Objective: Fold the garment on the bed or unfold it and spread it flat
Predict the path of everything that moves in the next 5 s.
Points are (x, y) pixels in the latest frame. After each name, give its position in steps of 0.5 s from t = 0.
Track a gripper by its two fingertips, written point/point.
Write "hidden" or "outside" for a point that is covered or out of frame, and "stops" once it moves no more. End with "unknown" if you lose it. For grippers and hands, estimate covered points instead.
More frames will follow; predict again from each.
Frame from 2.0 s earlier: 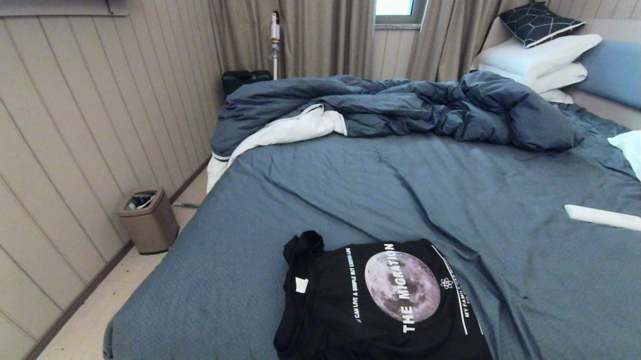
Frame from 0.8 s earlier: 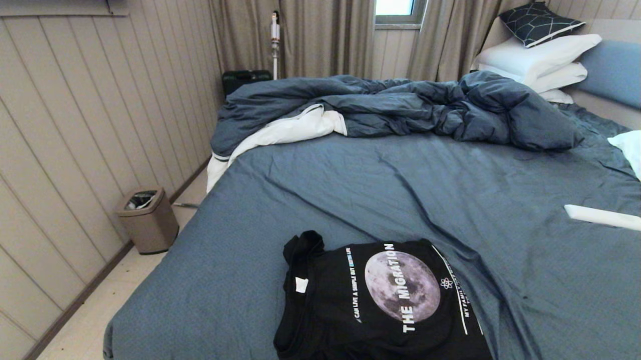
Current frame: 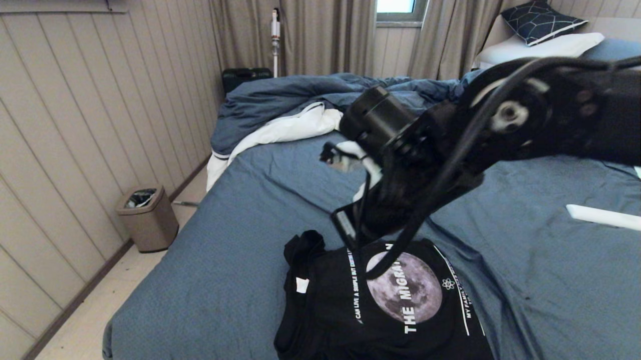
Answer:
black printed T-shirt: (381, 303) (381, 303) (381, 303) (382, 302) (385, 298) (393, 288) (433, 287) (447, 289) (441, 297) stops
robot's right gripper: (350, 240)/(352, 239) (296, 295)/(325, 274) (283, 304)/(322, 276) (304, 285)/(307, 283) (323, 246)/(325, 245) (414, 195)/(416, 194) (541, 199)/(544, 199) (587, 217)/(589, 217) (570, 234)/(592, 235) (576, 227)/(613, 228) (564, 252)/(565, 252)

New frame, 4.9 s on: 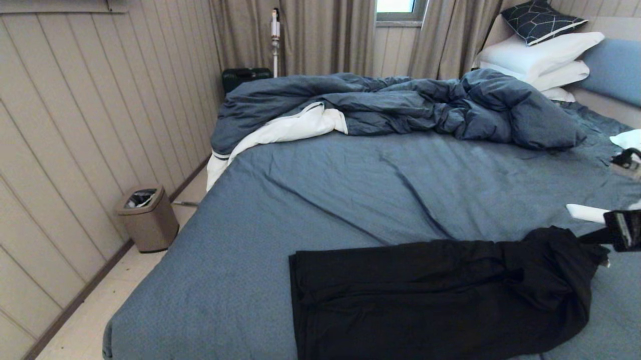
robot's left gripper: outside outside outside (90, 291)/(91, 291) (237, 298)/(238, 297) (252, 307)/(278, 302) (252, 310)/(292, 302) (254, 314)/(300, 305) (272, 310)/(318, 302) (284, 305)/(329, 299) (302, 312)/(328, 310)
robot's right gripper: (579, 244)/(581, 244) (532, 267)/(534, 266) (505, 265)/(506, 265) (501, 241)/(502, 240) (489, 215)/(491, 215) (482, 209)/(483, 209) (483, 199)/(485, 199) (476, 184)/(477, 185) (472, 186)/(473, 186) stops

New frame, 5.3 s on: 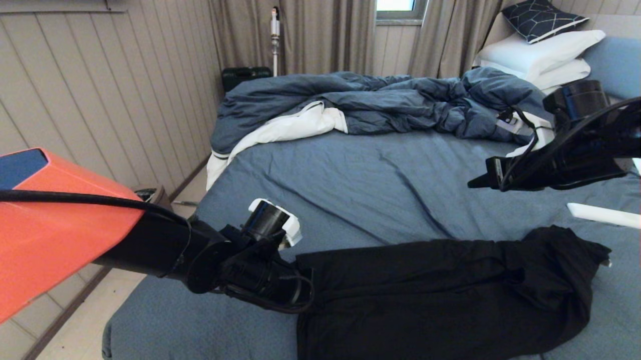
black printed T-shirt: (443, 297) (437, 292) (405, 284) (399, 284) (394, 284) stops
robot's left gripper: (314, 310)/(315, 310) (290, 275)/(291, 274) (252, 258)/(253, 258) (240, 257)/(241, 257) (230, 262)/(253, 255) (216, 254)/(246, 245) (232, 271)/(233, 271) (219, 288)/(220, 288) (206, 291)/(207, 291) (219, 284)/(220, 284) (222, 293)/(223, 292)
robot's right gripper: (470, 188)/(471, 188) (470, 188)/(471, 188) (469, 190)/(470, 190) (468, 191)/(469, 191) (468, 191)/(469, 191) (468, 191)/(469, 191) (469, 194)/(470, 194) (500, 215)/(501, 215) (530, 242)/(546, 240) (512, 253)/(548, 248) (500, 257)/(533, 252)

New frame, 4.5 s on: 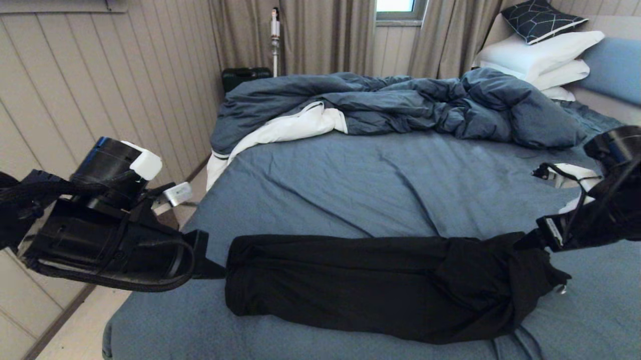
black printed T-shirt: (394, 284) (394, 284) (395, 284) (404, 286) (413, 290) (414, 291) stops
robot's left gripper: (218, 284)/(219, 284) (222, 293)/(223, 293) (222, 294)/(223, 294) (222, 294)/(224, 293) (223, 299)/(224, 299) (223, 300)/(224, 300) (228, 279)/(229, 278) (235, 272)/(236, 272) (245, 266)/(246, 266) (248, 271)/(249, 270) (248, 273)/(248, 273)
robot's right gripper: (514, 252)/(549, 247) (499, 256)/(534, 251) (518, 258)/(520, 257) (568, 282)/(570, 282) (591, 331)/(593, 331) (580, 336)/(613, 335) (580, 293)/(632, 290) (520, 267)/(566, 265) (492, 263)/(536, 259) (481, 269)/(511, 264) (496, 250)/(497, 250)

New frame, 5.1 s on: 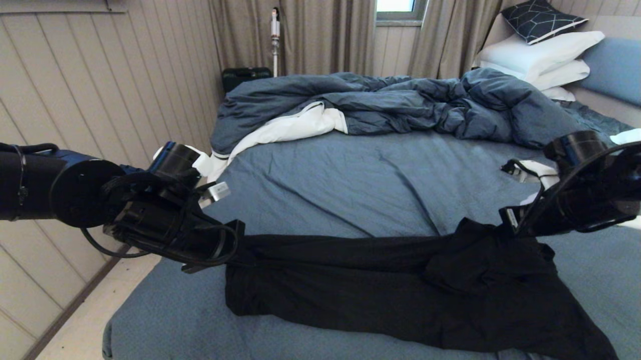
black printed T-shirt: (419, 289) (419, 274) stops
robot's left gripper: (248, 271)/(249, 271) (251, 258)/(252, 258) (250, 260)/(251, 260) (250, 257)/(251, 256) (247, 257)/(248, 256) (246, 258)/(247, 258) (246, 259)/(247, 258) (249, 257)/(250, 257) (268, 269)/(269, 269) (244, 270)/(263, 280) (243, 261)/(275, 281)
robot's right gripper: (496, 235)/(497, 235) (484, 199)/(485, 199) (466, 210)/(467, 210) (474, 201)/(475, 201) (475, 201)/(477, 201) (473, 201)/(474, 201) (463, 201)/(485, 202) (475, 205)/(496, 207) (507, 233)/(509, 233) (501, 239)/(502, 240) (499, 240)/(500, 240)

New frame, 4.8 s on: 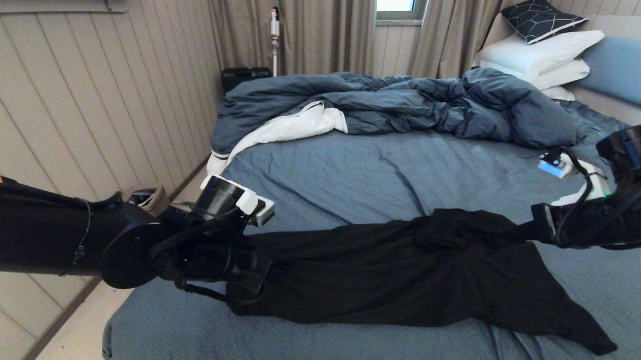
black printed T-shirt: (418, 275) (418, 275) (418, 275) (418, 275) (418, 275) (417, 275) (416, 274) (413, 272) (407, 268) (404, 266) (402, 266)
robot's left gripper: (245, 263)/(274, 280) (239, 262)/(274, 283) (254, 257)/(254, 258) (255, 255)/(256, 256) (244, 254)/(267, 273) (235, 239)/(264, 264) (232, 238)/(259, 261) (245, 237)/(246, 237) (243, 211)/(243, 211) (241, 206)/(242, 206) (244, 198)/(244, 198)
robot's right gripper: (499, 239)/(500, 239) (496, 239)/(498, 239) (493, 241)/(494, 241) (491, 242)/(492, 243) (489, 245)/(491, 245) (486, 246)/(487, 247) (482, 248)/(484, 248) (481, 250)/(482, 250) stops

